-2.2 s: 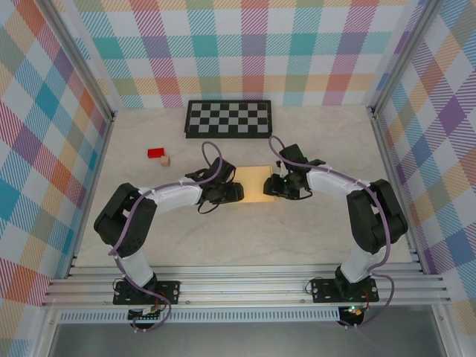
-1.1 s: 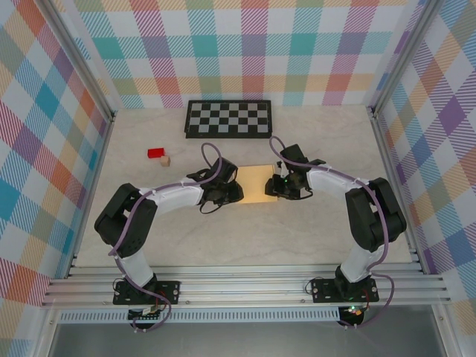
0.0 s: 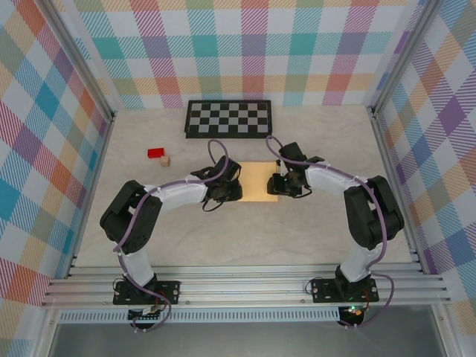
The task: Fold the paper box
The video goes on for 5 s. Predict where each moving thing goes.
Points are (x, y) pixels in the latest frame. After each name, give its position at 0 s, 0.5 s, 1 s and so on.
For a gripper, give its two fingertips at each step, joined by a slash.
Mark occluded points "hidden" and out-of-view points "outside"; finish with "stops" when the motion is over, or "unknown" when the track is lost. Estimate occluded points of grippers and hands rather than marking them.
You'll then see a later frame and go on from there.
yellow paper box: (257, 181) (257, 181) (257, 181) (257, 181) (257, 181) (259, 178) (261, 173) (261, 172) stops
robot's left gripper: (234, 194)/(239, 194) (230, 185)/(236, 185) (205, 178)/(214, 178) (220, 182)/(232, 180) (244, 153)/(253, 154) (244, 162)/(253, 163) (241, 162)/(250, 163) stops
robot's right gripper: (270, 191)/(280, 192) (272, 183)/(281, 182) (256, 200)/(259, 190) (281, 172)/(293, 168) (279, 185)/(290, 186) (275, 196)/(286, 199) (267, 196)/(279, 201) (272, 172)/(281, 182) (274, 163)/(279, 176) (272, 158)/(278, 171) (263, 154)/(270, 166)

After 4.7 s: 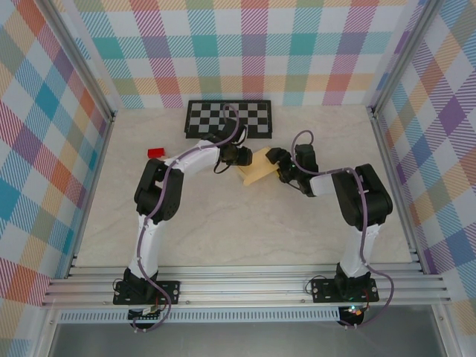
yellow paper box: (257, 166) (258, 173) (260, 179) (261, 181) (257, 181) (246, 181) (243, 186) (245, 193) (248, 206) (255, 204) (255, 204)
robot's left gripper: (239, 160)/(248, 160) (241, 165)/(249, 165) (247, 175)/(255, 175) (248, 175)/(256, 175) (247, 175)/(256, 175) (255, 174)/(263, 175) (251, 175)/(259, 176) (249, 169)/(257, 170) (246, 183)/(253, 184) (239, 171)/(250, 173) (219, 209)/(234, 206)
robot's right gripper: (266, 155)/(273, 167) (263, 159)/(271, 172) (263, 164)/(272, 178) (263, 171)/(273, 184) (256, 169)/(266, 181) (237, 177)/(247, 186) (241, 177)/(253, 185) (245, 174)/(259, 181) (262, 182)/(280, 185) (265, 190)/(281, 187) (266, 179)/(281, 177)

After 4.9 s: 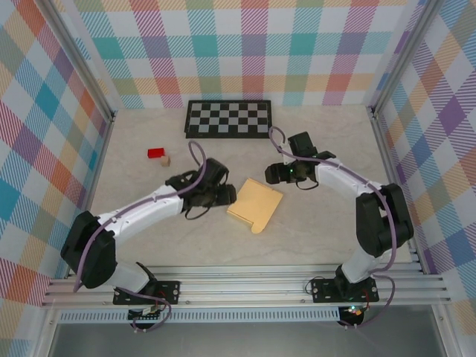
robot's left gripper: (218, 197)/(232, 195) (233, 203)/(247, 198) (228, 180)/(242, 175) (226, 210)/(242, 207) (229, 219)/(244, 216) (233, 221)/(247, 217) (236, 221)/(245, 219) (236, 222)/(244, 219) (238, 220)/(247, 217) stops
robot's right gripper: (268, 178)/(284, 175) (263, 192)/(276, 191) (268, 196)/(282, 198) (269, 206)/(283, 207) (269, 212)/(284, 214) (267, 213)/(280, 215) (266, 213)/(278, 215) (268, 214)/(280, 216) stops

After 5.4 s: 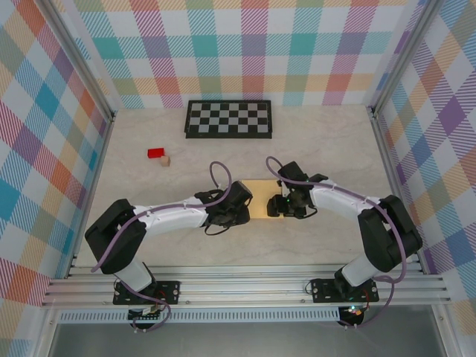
robot's left gripper: (238, 217)/(244, 215) (233, 207)/(246, 206) (239, 210)/(250, 208) (241, 211)/(248, 208) (242, 210)/(248, 207) (243, 210)/(248, 206) (243, 210)/(248, 206) (243, 209)/(249, 205) (239, 205)/(245, 202) (237, 204)/(243, 200) (241, 208)/(249, 203)
robot's right gripper: (271, 213)/(285, 214) (270, 208)/(285, 209) (269, 210)/(283, 211) (269, 210)/(283, 211) (270, 210)/(284, 210) (270, 209)/(284, 210) (270, 208)/(283, 209) (270, 208)/(284, 209) (268, 201)/(283, 201) (272, 191)/(288, 191) (266, 193)/(280, 194)

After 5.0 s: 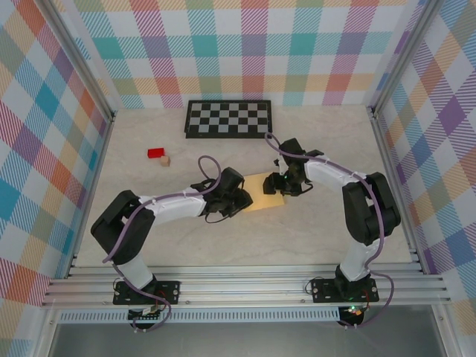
robot's left gripper: (241, 208)/(249, 203) (240, 207)/(246, 204) (239, 206)/(245, 204) (240, 206)/(247, 203) (240, 206)/(246, 203) (240, 205)/(248, 201) (243, 205)/(250, 203) (237, 207)/(247, 204) (230, 199)/(244, 198) (231, 205)/(244, 204) (230, 206)/(243, 203)
robot's right gripper: (266, 193)/(280, 194) (267, 194)/(281, 195) (267, 194)/(281, 195) (268, 197)/(283, 199) (272, 197)/(288, 199) (273, 199)/(289, 202) (270, 201)/(285, 206) (269, 200)/(284, 205) (271, 203)/(286, 208) (264, 193)/(278, 198) (270, 188)/(286, 192)

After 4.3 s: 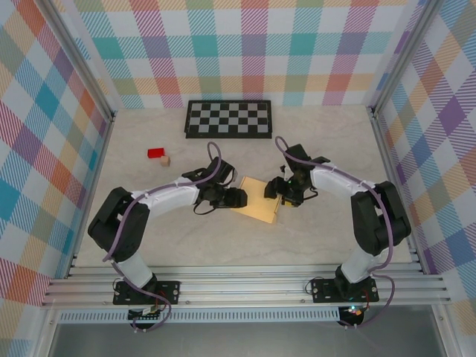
yellow paper box: (258, 199) (258, 197) (257, 194) (257, 192) (260, 191) stops
robot's left gripper: (230, 203)/(243, 202) (232, 206)/(245, 204) (230, 204)/(243, 201) (234, 208)/(246, 205) (240, 207)/(247, 205) (240, 205)/(248, 203) (239, 207)/(249, 204) (244, 207)/(254, 205) (243, 209)/(254, 206) (240, 207)/(253, 205) (237, 205)/(251, 205)
robot's right gripper: (267, 198)/(282, 203) (263, 179)/(278, 184) (272, 197)/(287, 202) (267, 197)/(280, 202) (266, 198)/(277, 202) (269, 196)/(281, 200) (272, 189)/(285, 190) (273, 195)/(285, 197) stops

